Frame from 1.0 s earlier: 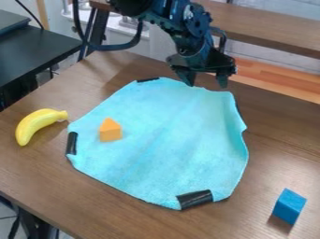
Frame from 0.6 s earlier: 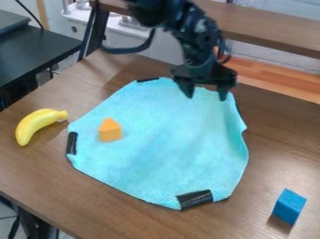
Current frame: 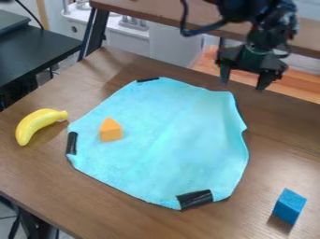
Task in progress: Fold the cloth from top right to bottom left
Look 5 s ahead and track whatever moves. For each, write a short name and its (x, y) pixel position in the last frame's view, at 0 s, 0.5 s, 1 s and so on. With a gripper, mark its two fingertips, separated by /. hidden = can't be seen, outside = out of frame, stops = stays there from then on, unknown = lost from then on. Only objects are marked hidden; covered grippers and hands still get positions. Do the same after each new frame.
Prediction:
light blue cloth: (164, 142) (164, 142) (164, 142) (164, 142) (164, 142) (165, 143) (164, 143) (157, 143) (146, 146) (139, 145) (129, 139)
black robot gripper: (224, 84)/(259, 91) (235, 88)/(267, 98) (239, 102)/(268, 113) (233, 109)/(262, 120) (231, 115)/(255, 125) (236, 117)/(251, 122) (233, 113)/(242, 114) (211, 100)/(219, 101) (169, 100)/(178, 100) (131, 97)/(140, 97) (98, 98)/(108, 98)

